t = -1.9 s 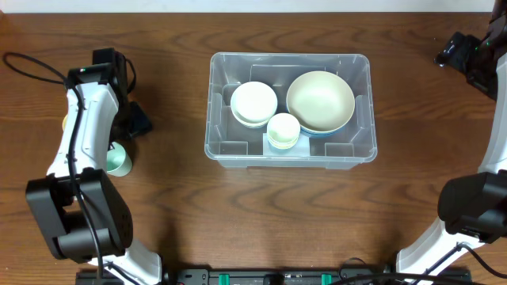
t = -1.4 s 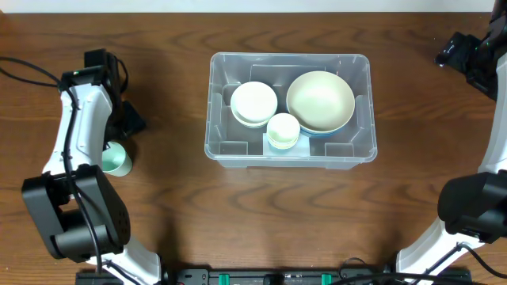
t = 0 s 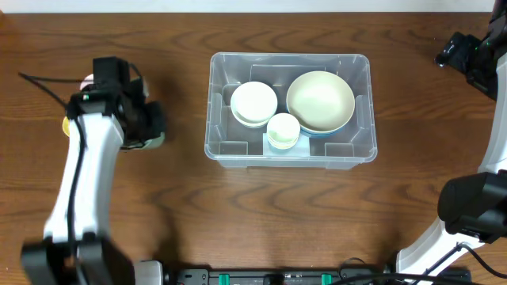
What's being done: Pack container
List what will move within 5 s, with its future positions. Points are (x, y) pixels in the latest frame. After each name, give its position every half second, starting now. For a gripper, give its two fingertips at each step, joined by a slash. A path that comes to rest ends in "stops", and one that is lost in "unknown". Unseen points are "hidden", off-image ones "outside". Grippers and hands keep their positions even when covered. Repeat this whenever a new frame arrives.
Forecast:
green cup: (147, 135) hidden hidden hidden hidden (227, 145) stops
pink cup: (99, 91) (99, 91) (99, 91) (99, 91) (99, 91) (99, 91) (99, 91) (99, 91) (99, 91) (106, 89) (139, 79)
robot's left gripper: (159, 126)/(159, 126) (220, 98)/(221, 98) (248, 125)/(249, 125) (243, 141)/(243, 141) (235, 147)/(243, 150) (232, 141)/(249, 148) (204, 76)/(236, 83) (73, 73)/(107, 59) (97, 92)/(126, 80) (117, 91)/(119, 91) (149, 74)/(149, 74)

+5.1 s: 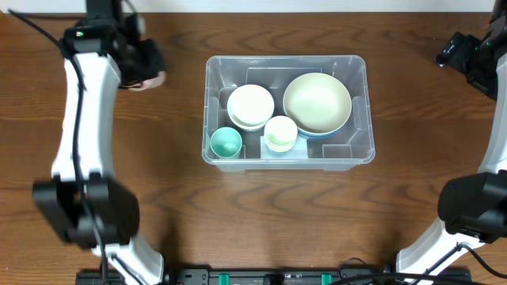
pink cup: (146, 77) hidden (224, 125) (226, 130) (228, 135) stops
yellow cup: hidden (82, 127) (82, 127) (82, 127) (82, 127) (82, 127) (82, 127) (99, 123) (142, 112) (160, 84) hidden
robot's left gripper: (161, 68)/(162, 68) (234, 113)/(235, 113) (232, 133)/(233, 133) (225, 131)/(240, 142) (193, 99)/(213, 106) (80, 98)/(103, 86) (94, 123)/(113, 112) (105, 123)/(106, 122) (137, 114)/(138, 114) (175, 79)/(176, 79) (225, 97)/(226, 97)

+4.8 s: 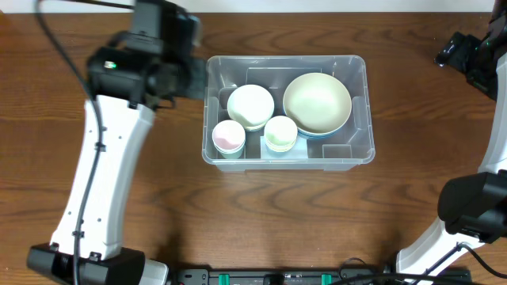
yellow cup: hidden (225, 121) (226, 127) (228, 132) stops
robot's left gripper: (199, 78)/(200, 78) (240, 122)/(241, 122) (236, 131)/(237, 131) (221, 128)/(251, 141) (210, 123)/(249, 139) (161, 143)/(212, 167) (97, 169)/(158, 177) (103, 149)/(154, 142) (125, 153)/(168, 147) (127, 160)/(169, 155) (130, 163)/(171, 158)

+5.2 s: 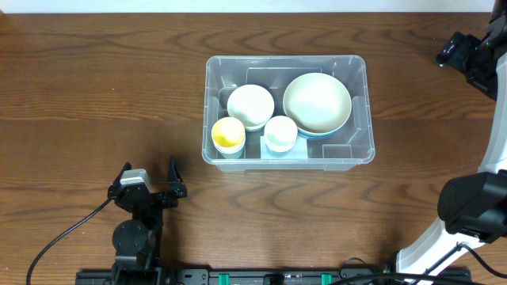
robot's right gripper: (446, 63)/(486, 89) (446, 63)/(486, 89) (440, 75)/(481, 99) (407, 47)/(451, 64) (403, 97)/(446, 111) (388, 139)/(429, 146) (380, 153)/(419, 158) (365, 160)/(408, 158) stops

